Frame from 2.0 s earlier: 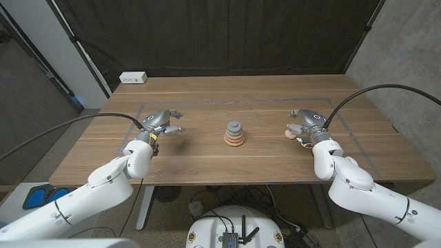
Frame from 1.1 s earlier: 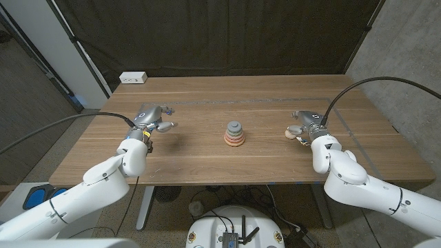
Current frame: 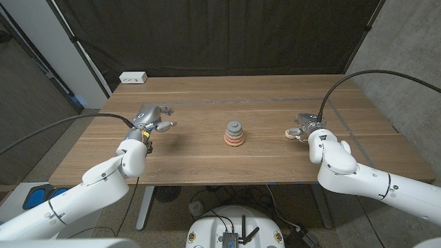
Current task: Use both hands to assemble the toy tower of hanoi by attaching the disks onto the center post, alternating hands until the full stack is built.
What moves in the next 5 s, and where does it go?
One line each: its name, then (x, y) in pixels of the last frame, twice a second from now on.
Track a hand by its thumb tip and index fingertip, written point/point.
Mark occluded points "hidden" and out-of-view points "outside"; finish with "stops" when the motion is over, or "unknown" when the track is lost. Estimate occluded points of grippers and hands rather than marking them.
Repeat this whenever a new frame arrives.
robot's right hand: (292, 128) (291, 130) (290, 132) (291, 133) (290, 135) (290, 137) (292, 140) (294, 140) (294, 138) (295, 134) (295, 129)

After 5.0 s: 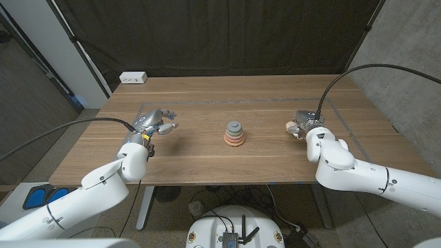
small beige wooden top disk: (291, 127) (290, 124) (287, 121) (283, 119) (274, 119) (266, 117) (256, 116) (247, 114) (241, 115) (236, 115) (233, 117)
right robot hand: (288, 130)/(293, 121) (287, 127)/(292, 119) (285, 124)/(289, 116) (282, 123)/(284, 114) (274, 123)/(275, 113) (267, 122)/(267, 112) (258, 121)/(256, 110) (249, 120)/(246, 108) (243, 120)/(240, 109) (238, 120)/(234, 110) (234, 121)/(231, 111)

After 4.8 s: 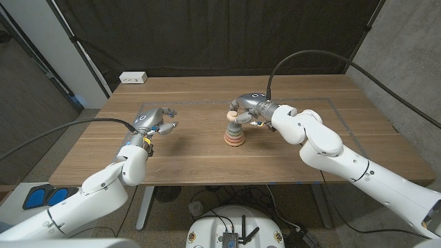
right robot hand: (234, 121)/(231, 110) (234, 122)/(231, 112) (234, 123)/(231, 114) (235, 125)/(232, 116) (235, 127)/(232, 118) (235, 127)/(232, 118) (234, 128)/(231, 118) (235, 128)/(232, 118) (236, 128)/(233, 117) (240, 124)/(237, 113) (247, 121)/(246, 111)

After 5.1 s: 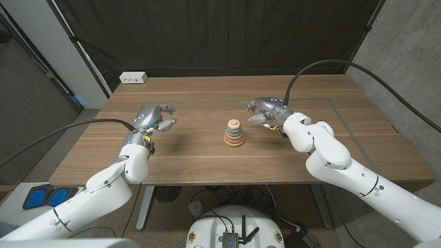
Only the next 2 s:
left robot hand: (176, 119)/(174, 110) (181, 118)/(178, 108) (185, 117)/(182, 106) (187, 119)/(183, 107) (187, 121)/(183, 110)
right robot hand: (249, 120)/(248, 110) (264, 120)/(263, 109) (273, 120)/(273, 109) (280, 122)/(281, 111) (287, 125)/(289, 113)

